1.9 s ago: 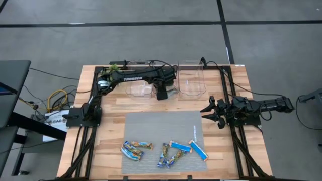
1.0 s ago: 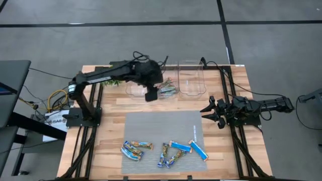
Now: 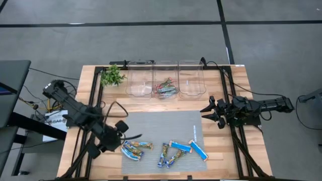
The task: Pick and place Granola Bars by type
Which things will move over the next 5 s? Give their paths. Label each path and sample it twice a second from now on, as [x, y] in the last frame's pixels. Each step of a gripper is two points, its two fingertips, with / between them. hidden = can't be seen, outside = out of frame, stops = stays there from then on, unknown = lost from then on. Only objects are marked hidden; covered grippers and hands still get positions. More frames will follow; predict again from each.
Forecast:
granola bar with orange ends: [142, 145] [142, 145] [142, 145] [142, 145] [143, 145] [147, 140] [161, 121] [165, 105] [162, 86] [151, 80] [140, 73]
robot's left gripper: [121, 145]/[115, 151] [132, 142]/[129, 147] [139, 143]/[137, 149] [142, 141]/[140, 147] [142, 142]/[141, 146] [146, 141]/[146, 142] [164, 118]/[164, 119] [167, 108]/[167, 109] [162, 88]/[162, 89] [144, 72]/[144, 72] [139, 75]/[139, 75]

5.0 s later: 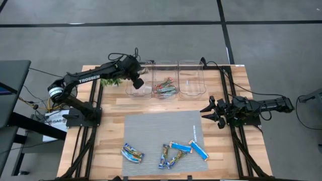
granola bar with orange ends: [140, 73] [141, 81] [141, 88] [141, 92] stops
robot's left gripper: [139, 75]/[139, 75] [138, 83]/[139, 84] [139, 83]/[140, 86] [140, 83]/[142, 87] [149, 104]/[148, 109] [138, 143]/[135, 148] [121, 158]/[118, 163] [127, 157]/[123, 162] [130, 158]/[127, 162] [133, 155]/[130, 159] [132, 156]/[131, 159]

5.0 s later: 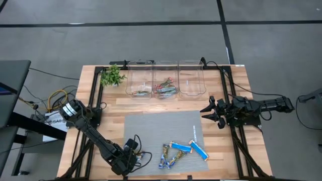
light blue and white granola bar: [131, 158] [134, 157] [139, 153] [146, 115] [148, 83] [140, 74] [142, 83] stops
robot's left gripper: [132, 156]/[131, 159] [132, 159]/[132, 159] [140, 154]/[140, 155] [153, 126]/[153, 126] [150, 82]/[150, 82] [143, 74]/[143, 74] [144, 83]/[144, 83] [143, 81]/[144, 85] [152, 82]/[154, 86] [153, 112]/[152, 117] [135, 146]/[131, 151]

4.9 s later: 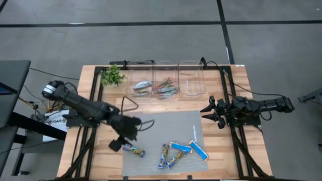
granola bar with dark blue ends: [134, 150] [134, 150] [134, 150] [134, 150] [135, 150] [139, 149] [146, 137] [154, 116] [168, 93] [186, 79] [189, 79]
robot's left gripper: [137, 141]/[133, 146] [131, 147]/[128, 152] [133, 146]/[129, 153] [135, 145]/[130, 154] [135, 145]/[132, 150] [136, 148]/[135, 150] [148, 138]/[147, 140] [154, 115]/[154, 117] [168, 92]/[169, 93] [189, 76]/[189, 78] [190, 80]/[190, 82]

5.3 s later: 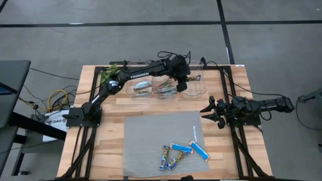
granola bar with dark blue ends: [190, 78] [190, 86] [189, 91] stops
granola bar with dark blue ends: [165, 157] [165, 157] [165, 157] [165, 157] [165, 157] [165, 157] [165, 157] [165, 157] [165, 157] [167, 159] [171, 152]
robot's left gripper: [188, 79]/[189, 81] [188, 78]/[189, 83] [190, 84]/[190, 89] [183, 112]/[180, 117] [168, 139]/[165, 144] [164, 143]/[164, 149] [155, 148]/[159, 152] [162, 154]/[166, 157] [164, 154]/[168, 156] [166, 156]/[169, 157] [170, 149]/[172, 149]

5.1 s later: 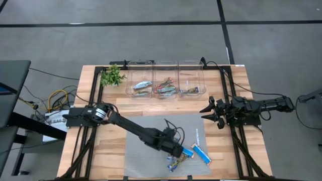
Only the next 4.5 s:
granola bar with dark blue ends: [172, 150] [179, 121] [187, 92] [190, 79] [189, 81] [189, 85] [189, 88] [189, 89] [190, 90] [192, 91]
robot's left gripper: [172, 146]/[173, 146] [180, 122]/[180, 122] [190, 89]/[190, 89] [193, 74]/[193, 75] [192, 80]/[192, 80] [191, 82]/[191, 83] [192, 82]/[192, 87] [189, 83]/[190, 88] [189, 85]/[189, 90] [191, 93]/[191, 98]

